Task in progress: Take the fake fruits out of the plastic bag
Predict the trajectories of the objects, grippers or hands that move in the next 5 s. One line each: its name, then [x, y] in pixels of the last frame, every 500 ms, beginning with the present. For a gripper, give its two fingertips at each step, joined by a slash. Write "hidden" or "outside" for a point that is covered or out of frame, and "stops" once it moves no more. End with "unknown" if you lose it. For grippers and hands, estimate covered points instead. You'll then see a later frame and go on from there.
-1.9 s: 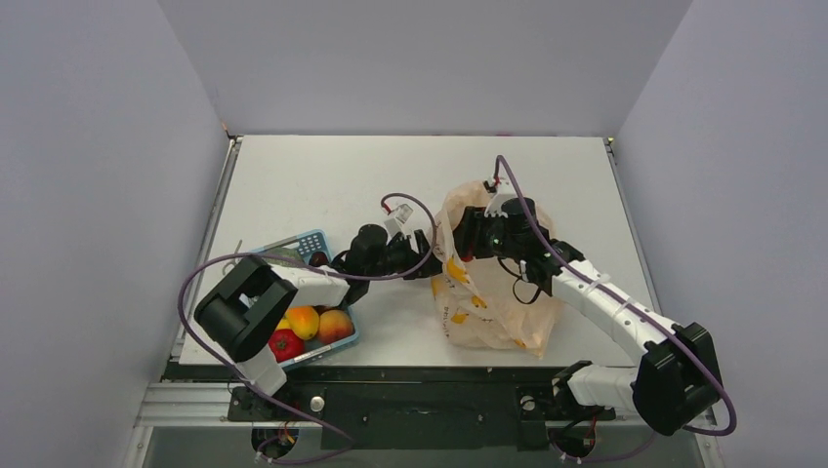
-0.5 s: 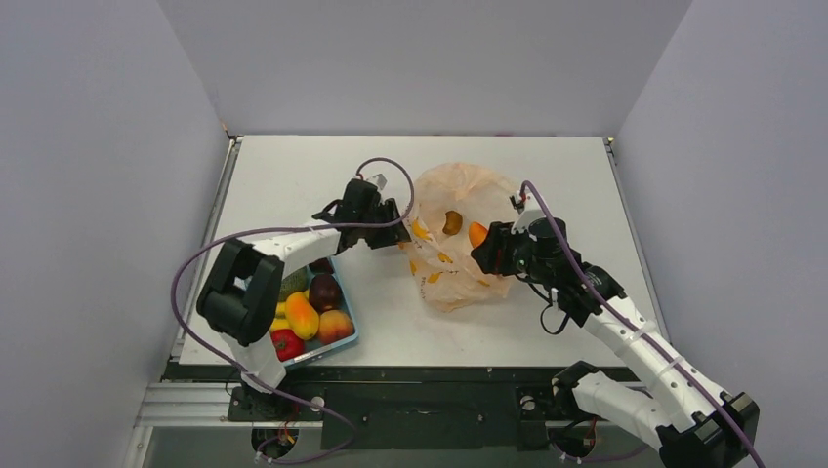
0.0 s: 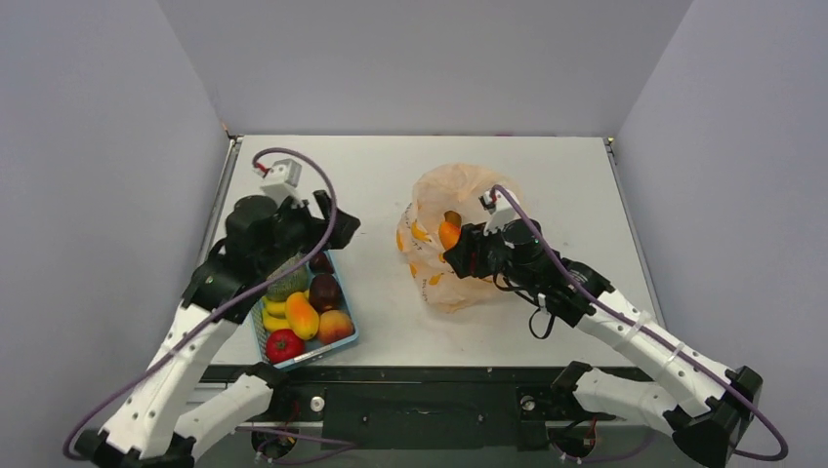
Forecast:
translucent peach plastic bag: [464, 238] [464, 238] [464, 238] [464, 238] [464, 238] [464, 238] [464, 238] [464, 246] [464, 265] [465, 278] [468, 287]
red-orange fake mango: [452, 238] [350, 249] [321, 252] [310, 255] stops
small brown fake kiwi: [452, 222] [452, 222] [452, 222] [452, 222] [452, 222] hidden hidden [453, 226] [456, 237] [457, 246] [458, 254]
robot's left gripper: [329, 224]/[356, 222] [284, 267]/[314, 267] [279, 283]/[308, 282] [278, 287]/[306, 286] [281, 292]/[309, 290] [301, 295]/[327, 290] [340, 297]/[363, 287] [383, 289]/[405, 277] [407, 282]/[432, 271] [414, 302]/[425, 298] [422, 315]/[425, 315]
robot's right gripper: [445, 254]/[461, 250] [350, 265]/[366, 259] [313, 269]/[328, 266] [303, 269]/[319, 266] [298, 266]/[319, 259] [332, 252]/[353, 244] [452, 217]/[475, 214] [469, 251]/[486, 249] [446, 291]/[459, 290] [437, 294]/[448, 293] [458, 271]/[471, 272]

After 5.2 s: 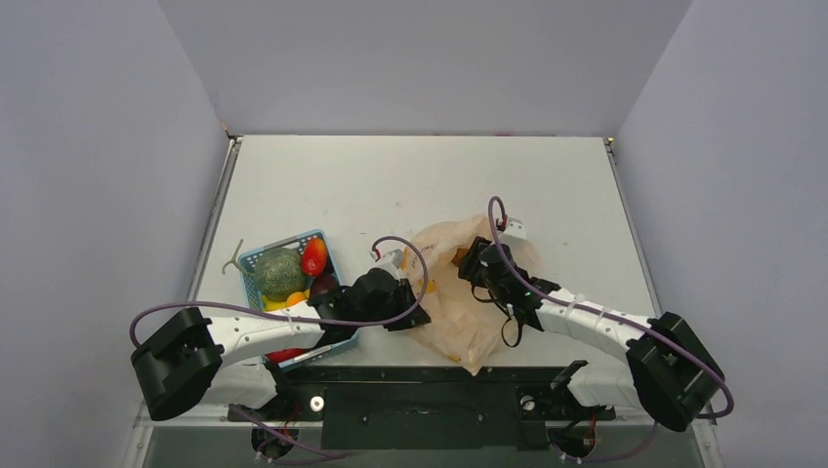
translucent peach plastic bag: [470, 290] [469, 287] [466, 284] [458, 279] [452, 277] [457, 278] [464, 273] [488, 249] [501, 235] stops
small brown fake kiwi: [461, 256] hidden hidden [441, 255] [440, 256] hidden [468, 271] [492, 260] [506, 249] [454, 251] [348, 272]
robot's left gripper: [427, 320]/[429, 319] [434, 326]/[436, 326] [436, 328]/[438, 328] [437, 327]/[439, 327] [435, 328]/[437, 328] [434, 327]/[436, 327] [433, 319]/[435, 318] [446, 262]/[461, 257] [408, 246]/[436, 241] [326, 267]/[354, 266] [268, 278]/[295, 277]
robot's right gripper: [459, 262]/[470, 265] [458, 254]/[467, 258] [453, 247]/[465, 253] [440, 242]/[455, 247] [433, 242]/[446, 246] [442, 240]/[454, 243] [457, 274]/[470, 273] [481, 265]/[494, 265] [501, 251]/[515, 252] [459, 255]/[472, 253] [336, 284]/[349, 278]

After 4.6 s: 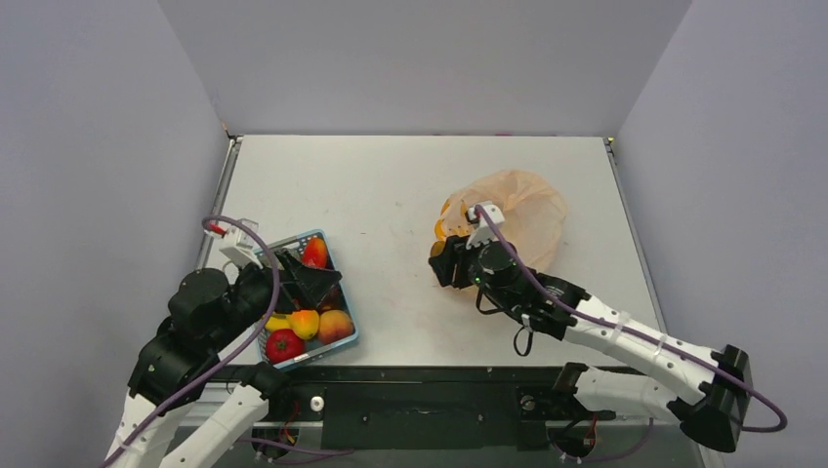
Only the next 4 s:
small brown fake kiwi: [440, 252] [315, 280] [272, 303] hidden hidden [264, 306] stops
robot's left gripper: [311, 276]/[339, 273] [254, 285]/[281, 285] [232, 309]/[255, 309] [230, 316]/[251, 315] [233, 316]/[255, 314] [235, 316]/[256, 314] [244, 313]/[267, 310] [260, 302]/[286, 298] [231, 281]/[259, 279]
robot's right gripper: [430, 260]/[444, 256] [305, 292]/[318, 286] [264, 313]/[277, 305] [267, 314]/[279, 306] [266, 312]/[281, 301] [264, 309]/[282, 296] [358, 277]/[376, 266] [480, 239]/[513, 233] [564, 251]/[605, 252]

